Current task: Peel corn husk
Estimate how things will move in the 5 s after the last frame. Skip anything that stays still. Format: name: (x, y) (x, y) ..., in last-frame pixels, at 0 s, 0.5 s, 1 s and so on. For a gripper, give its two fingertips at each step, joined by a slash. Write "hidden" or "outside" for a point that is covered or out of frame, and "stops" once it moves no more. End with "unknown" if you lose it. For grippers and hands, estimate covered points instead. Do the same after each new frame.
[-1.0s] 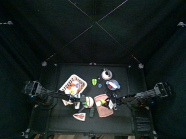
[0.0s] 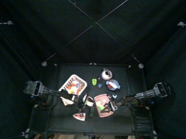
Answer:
left gripper: (94, 101)/(90, 109) (97, 101)/(94, 111) (97, 104)/(94, 113) (99, 105)/(96, 113) (99, 106)/(96, 114) (99, 107)/(96, 113) (99, 107)/(97, 113) (100, 107)/(97, 112) (100, 107)/(98, 112) stops

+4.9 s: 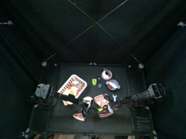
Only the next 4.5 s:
toy corn with green husk: (100, 110) (100, 110) (100, 109) (99, 105) (98, 105) (97, 103) (97, 102) stops
left gripper: (100, 108)/(99, 112) (100, 109)/(99, 112) (100, 107)/(98, 110) (98, 103)/(97, 107) (97, 103)/(97, 107) (97, 101)/(96, 105) (96, 100)/(96, 105) stops
right gripper: (102, 108)/(99, 112) (101, 109)/(100, 113) (102, 107)/(100, 112) (103, 103)/(102, 108) (103, 100)/(103, 106) (101, 98)/(100, 105) (99, 98)/(98, 105) (98, 99)/(97, 105) (98, 100)/(97, 104) (98, 100)/(97, 103)

